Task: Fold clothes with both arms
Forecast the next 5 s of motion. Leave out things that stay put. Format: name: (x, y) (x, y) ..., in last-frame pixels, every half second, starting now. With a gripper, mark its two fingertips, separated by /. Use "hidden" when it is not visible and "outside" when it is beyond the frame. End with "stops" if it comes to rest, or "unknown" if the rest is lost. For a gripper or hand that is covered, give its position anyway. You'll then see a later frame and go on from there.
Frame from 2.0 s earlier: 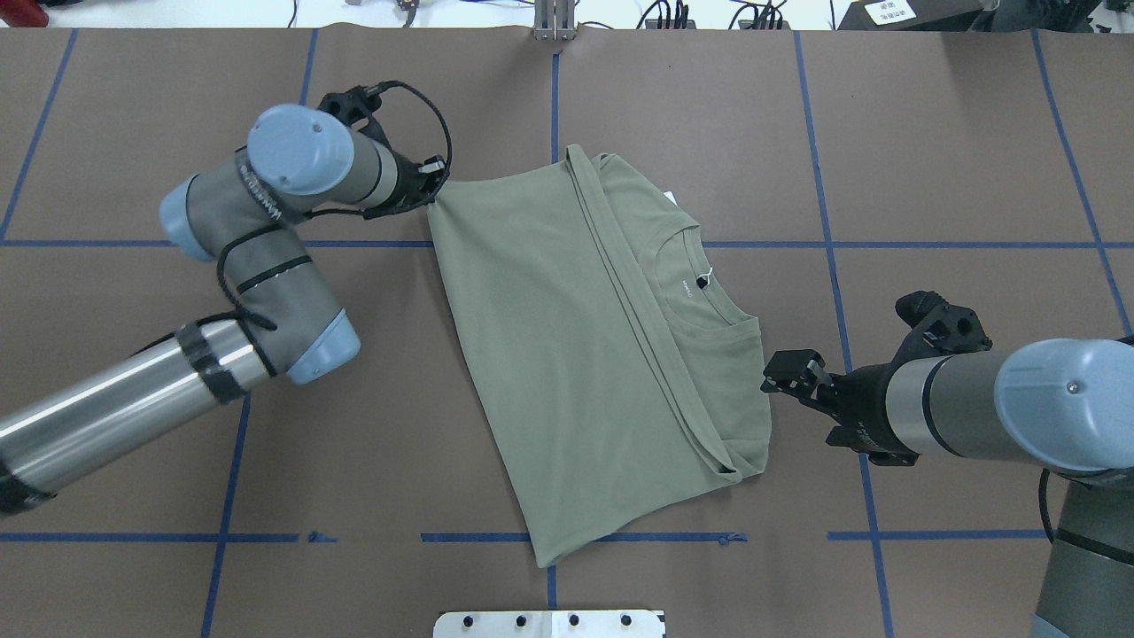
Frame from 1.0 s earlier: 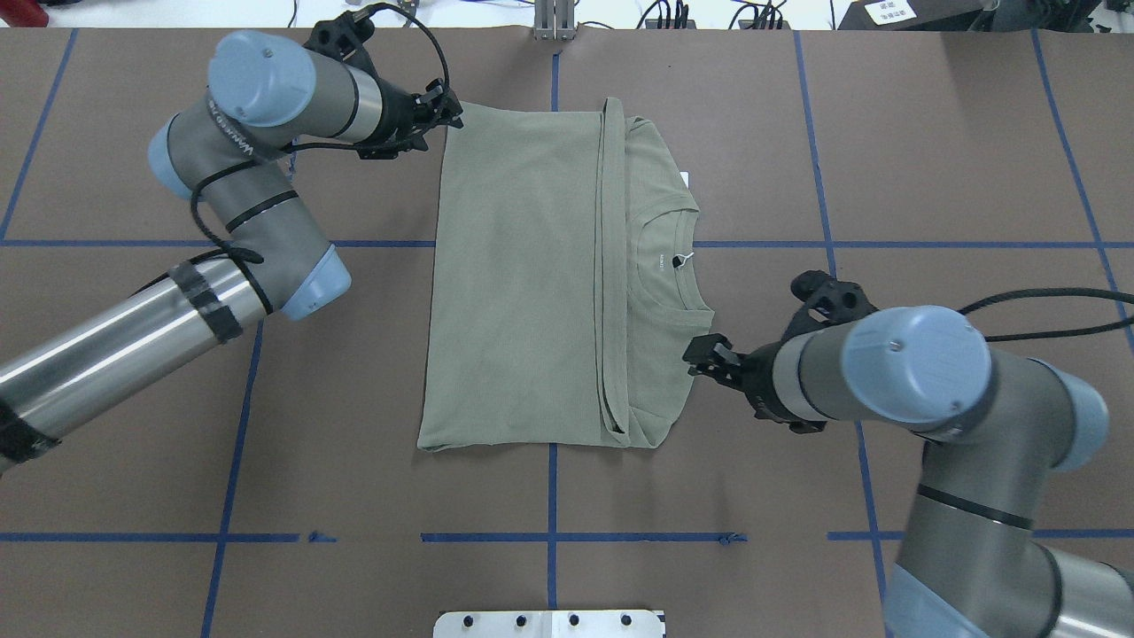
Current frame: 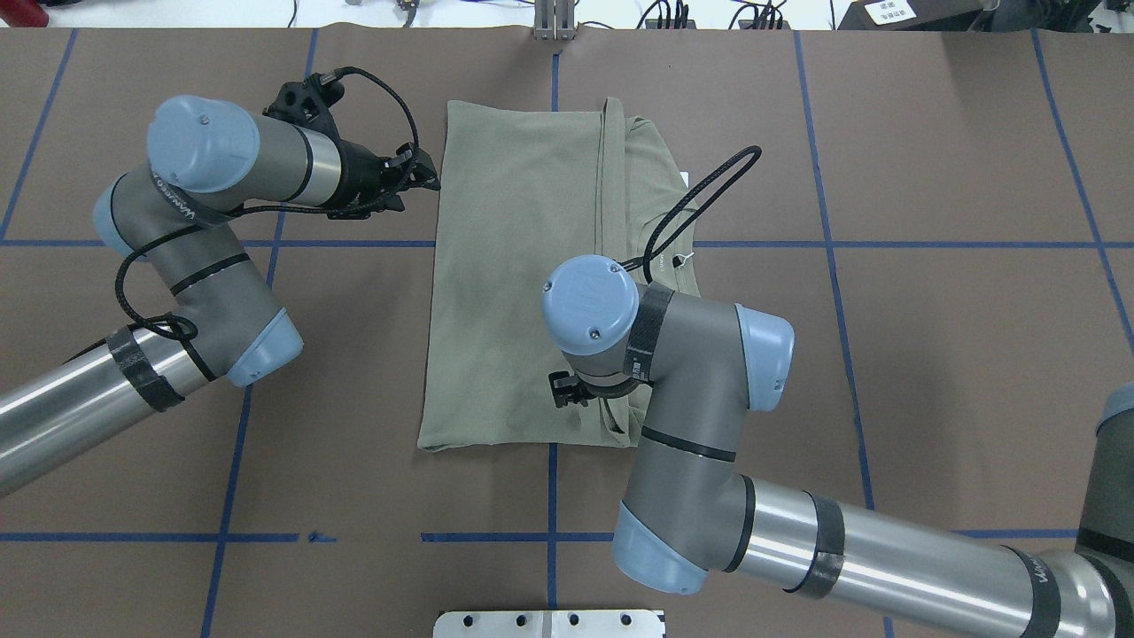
robot's left gripper: (404, 203)/(437, 183) (398, 206)/(432, 187) (399, 206)/(432, 187) (400, 205)/(433, 186) (401, 204)/(434, 184) (385, 213)/(418, 194) stops
robot's right gripper: (587, 398)/(652, 379) (595, 419)/(657, 395) (662, 424)/(722, 394) (725, 439)/(789, 406) (655, 388)/(721, 364) (606, 363)/(662, 348) (620, 359)/(645, 353) (642, 351)/(643, 351) (674, 370)/(676, 370) (663, 355)/(712, 347) (647, 312)/(715, 320)

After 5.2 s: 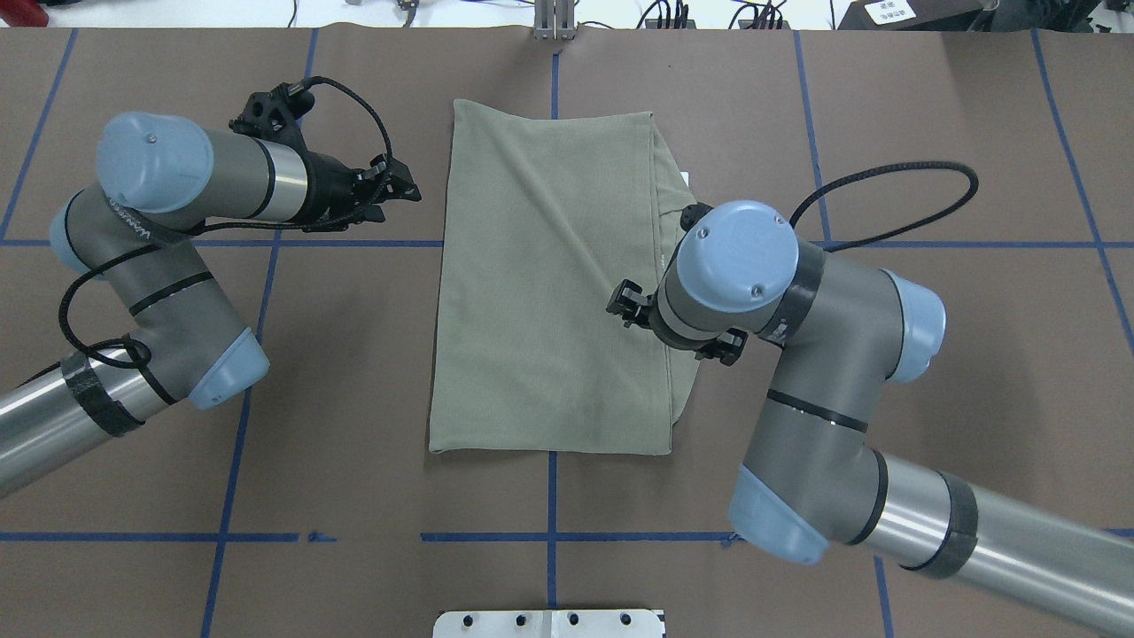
robot's left gripper: (384, 213)/(417, 194) (384, 214)/(417, 194) (384, 214)/(417, 194) (383, 213)/(416, 193) (380, 212)/(413, 193) (401, 251)/(432, 228) (423, 378)/(455, 352) (426, 416)/(457, 392) (421, 436)/(450, 414) (434, 448)/(452, 434) (450, 443)/(451, 442)
robot's right gripper: (632, 324)/(696, 351) (623, 380)/(672, 422) (639, 405)/(682, 444) (650, 411)/(676, 435) (663, 408)/(665, 410) (662, 406)/(664, 409) (664, 411)/(667, 413) stops

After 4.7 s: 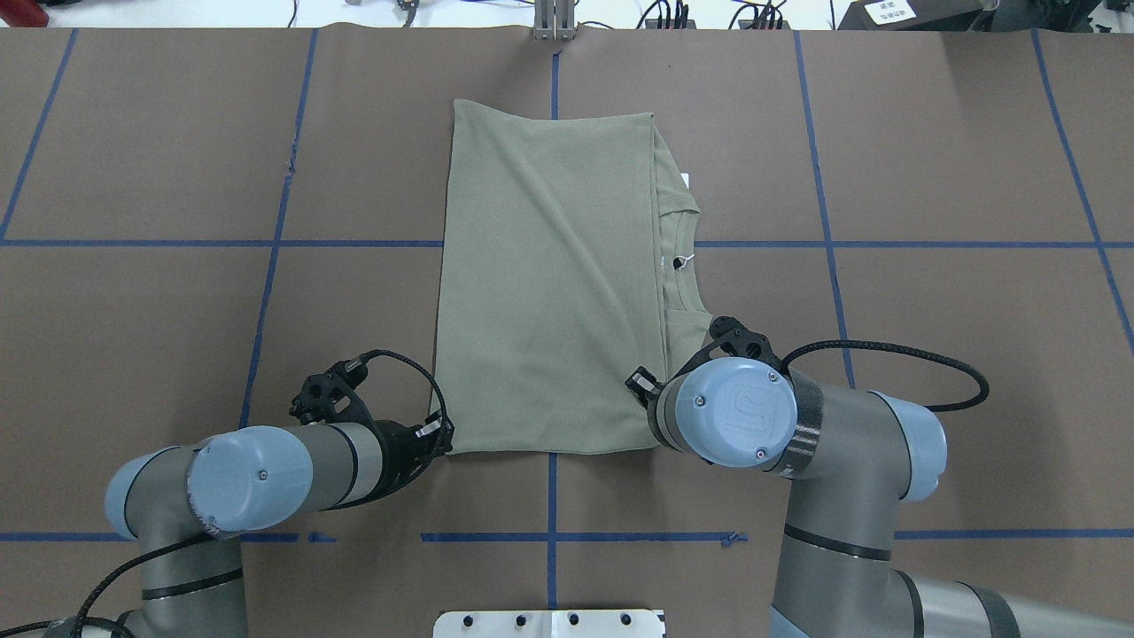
olive green T-shirt: (562, 285) (562, 290) (558, 338) (558, 378) (560, 358) (562, 329) (563, 303) (559, 295) (555, 287) stops
robot's left gripper: (442, 446)/(449, 441) (450, 441)/(451, 440) (434, 477)/(436, 476) (437, 520)/(439, 518) (446, 379)/(447, 377) (440, 257)/(442, 256) (452, 215)/(454, 214) (421, 146)/(437, 136) (387, 141)/(421, 126) (299, 180)/(334, 178) (135, 196)/(183, 204)
robot's right gripper: (659, 415)/(662, 417) (657, 419)/(660, 421) (646, 468)/(648, 470) (660, 503)/(662, 506) (661, 389)/(663, 392) (656, 297)/(658, 299) (650, 257)/(652, 259) (666, 183)/(692, 203) (715, 154)/(768, 183) (847, 168)/(906, 185) (1017, 192)/(1079, 201)

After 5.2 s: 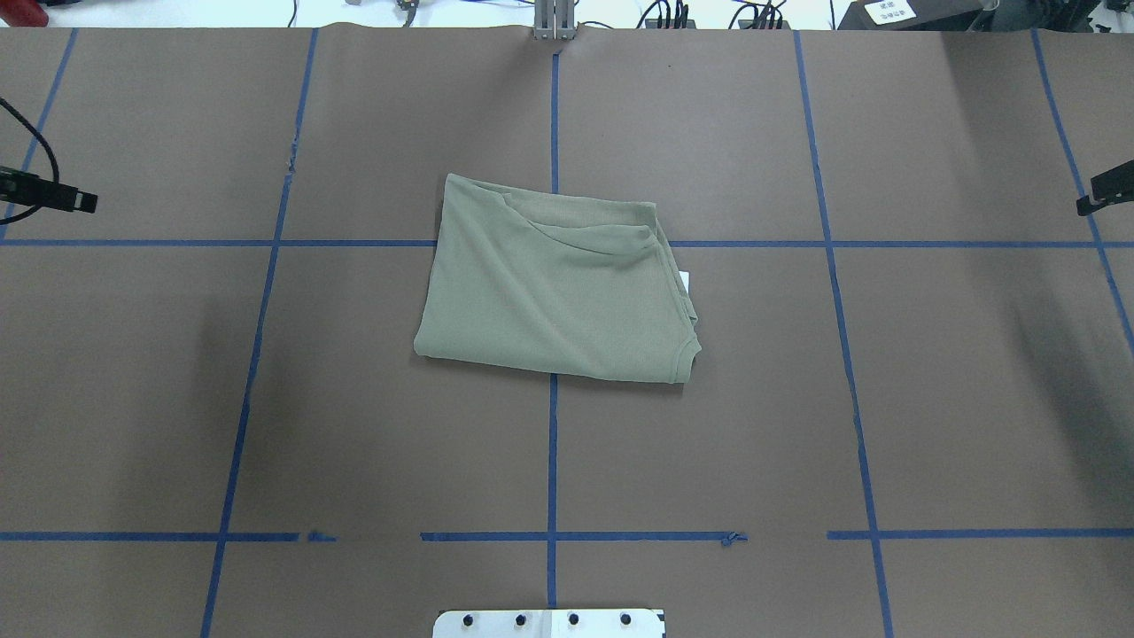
robot's left gripper: (35, 191)/(93, 206) outside outside outside outside outside outside outside stops
robot's right gripper: (1083, 212)/outside outside outside outside outside outside outside outside outside stops

